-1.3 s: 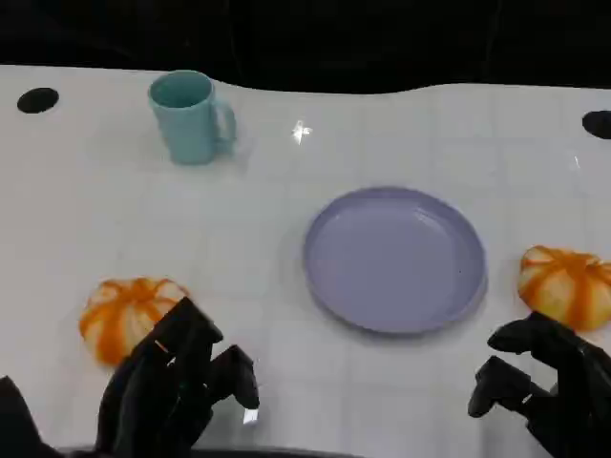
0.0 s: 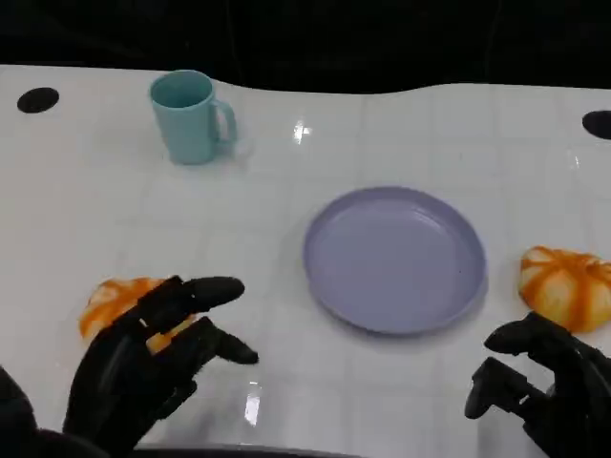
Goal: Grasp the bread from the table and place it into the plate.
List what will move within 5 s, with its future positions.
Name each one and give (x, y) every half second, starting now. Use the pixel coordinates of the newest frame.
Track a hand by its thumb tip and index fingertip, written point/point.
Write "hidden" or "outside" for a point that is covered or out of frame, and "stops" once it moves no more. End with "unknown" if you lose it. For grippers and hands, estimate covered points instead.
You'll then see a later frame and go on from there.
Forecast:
orange-striped bread bun: (136, 322) (136, 322) (136, 322) (136, 322) (136, 320) (138, 312) (139, 301) (137, 297) (148, 265) (197, 214) (279, 187)
left robot hand: (256, 359)/(243, 286) (231, 373)/(245, 265) (191, 387)/(225, 259) (164, 378)/(202, 260) (156, 364)/(190, 268) (155, 345)/(183, 271) (159, 328)/(180, 266) (165, 323)/(177, 274) (190, 289)/(187, 251) (239, 238)/(235, 207) (313, 214)/(314, 186)

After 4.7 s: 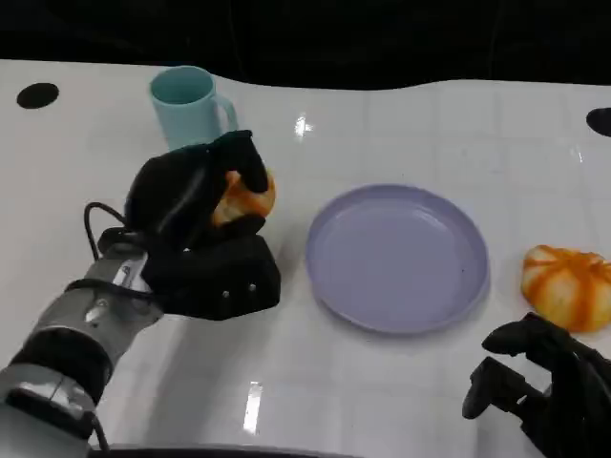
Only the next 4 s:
orange-striped bread bun: (225, 193) (314, 184) (362, 201) (374, 229) (373, 265) (372, 273) stops
left robot hand: (264, 219)/(261, 190) (345, 211)/(349, 184) (391, 228)/(399, 204) (401, 247)/(417, 213) (399, 260)/(430, 195) (398, 251)/(429, 165) (350, 230)/(380, 152) (308, 283)/(297, 206) (270, 350)/(228, 287)

